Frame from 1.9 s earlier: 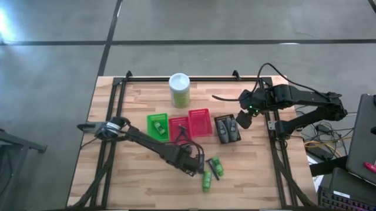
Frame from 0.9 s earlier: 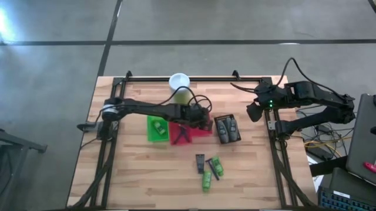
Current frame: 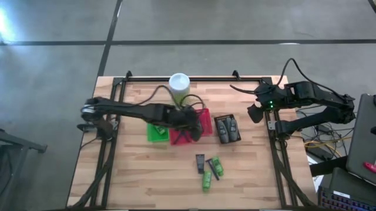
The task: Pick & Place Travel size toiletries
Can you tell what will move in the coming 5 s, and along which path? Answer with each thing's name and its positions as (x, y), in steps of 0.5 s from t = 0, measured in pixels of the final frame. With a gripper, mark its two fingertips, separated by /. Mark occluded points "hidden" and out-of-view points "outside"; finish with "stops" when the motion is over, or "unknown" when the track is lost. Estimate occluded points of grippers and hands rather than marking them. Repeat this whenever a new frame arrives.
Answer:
robot's left gripper: (193, 122)/(201, 128) (182, 140)/(185, 148) (162, 112)/(163, 121) (120, 81)/(127, 87) (85, 76)/(97, 78) (82, 77)/(95, 77) (70, 85)/(82, 81) (65, 88)/(76, 82) (70, 89)/(79, 82) (94, 82)/(104, 79) (96, 82)/(102, 78)
robot's right gripper: (247, 109)/(255, 101) (239, 107)/(246, 101) (227, 104)/(234, 99) (223, 99)/(232, 94) (223, 99)/(233, 94) (222, 100)/(234, 94) (223, 100)/(233, 95) (224, 99)/(232, 95) (224, 98)/(232, 96) (223, 98)/(231, 94) (222, 97)/(233, 92)

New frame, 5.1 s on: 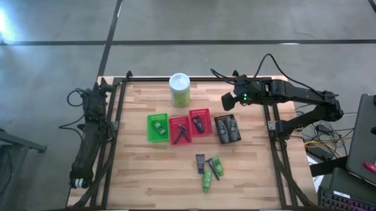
robot's right gripper: (222, 97)/(233, 92) (219, 132)/(227, 127) (221, 166)/(231, 157) (222, 167)/(234, 159) (224, 154)/(237, 148) (227, 148)/(237, 141) (227, 150)/(237, 140) (223, 151)/(233, 144) (216, 161)/(227, 156) (207, 170)/(214, 166) (206, 170)/(211, 168)

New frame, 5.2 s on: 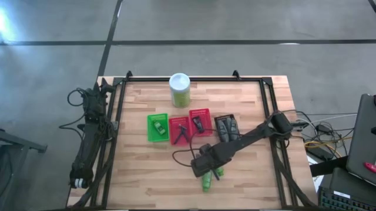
dark disposable razor: (213, 169) (213, 169) (213, 170) (207, 159) hidden hidden hidden (180, 132) stops
robot's right gripper: (206, 168)/(210, 165) (208, 166)/(212, 164) (208, 166)/(211, 165) (206, 158)/(207, 157) (180, 123)/(180, 123) (176, 124)/(179, 123) (188, 132)/(195, 129) (195, 164)/(206, 161) (193, 172)/(206, 167) (193, 174)/(203, 170) (197, 171)/(204, 169)

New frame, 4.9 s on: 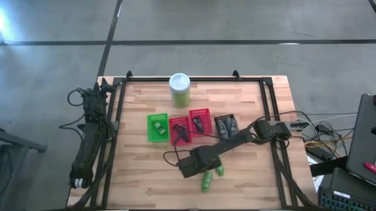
robot's left gripper: (97, 83)/(103, 79) (97, 83)/(103, 79) (97, 83)/(104, 79) (97, 83)/(104, 79) (97, 83)/(104, 79) (97, 83)/(104, 79) (97, 83)/(104, 79) (97, 83)/(103, 79) (99, 80)/(103, 75) (120, 80)/(125, 87) (123, 78)/(125, 79)
robot's right gripper: (196, 172)/(204, 169) (196, 166)/(200, 164) (200, 128)/(205, 127) (199, 127)/(206, 125) (207, 145)/(215, 141) (216, 172)/(226, 168) (216, 171)/(227, 167) (218, 169)/(225, 167) (216, 170)/(222, 168) (217, 169)/(223, 166) (207, 162)/(210, 157)

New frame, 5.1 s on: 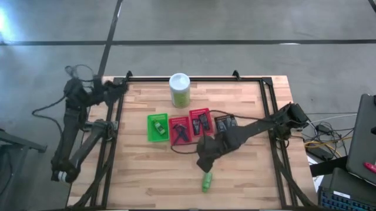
small green bottle: hidden (199, 143) (194, 136) (195, 137) (197, 140) (198, 141) (198, 141) (198, 141) (189, 132) (156, 118) (157, 122)
robot's left gripper: (128, 81)/(130, 84) (146, 98)/(146, 108) (161, 124)/(159, 135) (177, 125)/(175, 136) (185, 128)/(183, 139) (192, 132)/(189, 142) (196, 136)/(193, 146) (198, 139)/(196, 144) (193, 129)/(192, 133) (155, 115)/(158, 118) (154, 122)/(157, 123)
robot's right gripper: (205, 160)/(208, 155) (199, 151)/(202, 146) (198, 142)/(201, 137) (199, 143)/(202, 139) (202, 148)/(204, 143) (203, 149)/(204, 144) (203, 149)/(205, 144) (204, 149)/(205, 144) (208, 137)/(211, 128) (218, 111)/(227, 101) (220, 111)/(228, 100)

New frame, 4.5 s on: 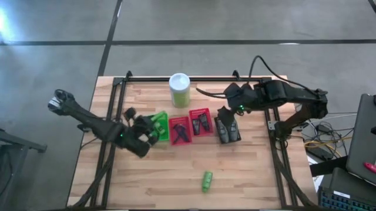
small green bottle: (156, 118) (157, 122) (158, 125) (159, 129) (159, 132) stops
small green bottle: (207, 181) (207, 181) (207, 181) (207, 181) (207, 181) (207, 181) (207, 181) (207, 181) (201, 166) (195, 151) (192, 149)
robot's left gripper: (155, 115)/(158, 118) (154, 122)/(157, 123) (154, 125)/(159, 127) (158, 132)/(165, 138) (162, 151)/(161, 163) (156, 161)/(154, 172) (155, 163)/(152, 174) (156, 163)/(154, 174) (158, 162)/(155, 173) (173, 148)/(168, 157) (190, 141)/(187, 149)
robot's right gripper: (218, 111)/(227, 101) (220, 111)/(228, 100) (221, 111)/(227, 101) (225, 114)/(231, 105) (234, 146)/(231, 135) (220, 173)/(212, 165) (213, 183)/(203, 176) (213, 179)/(205, 174) (209, 172)/(204, 167) (202, 157)/(200, 150) (198, 155)/(196, 148)

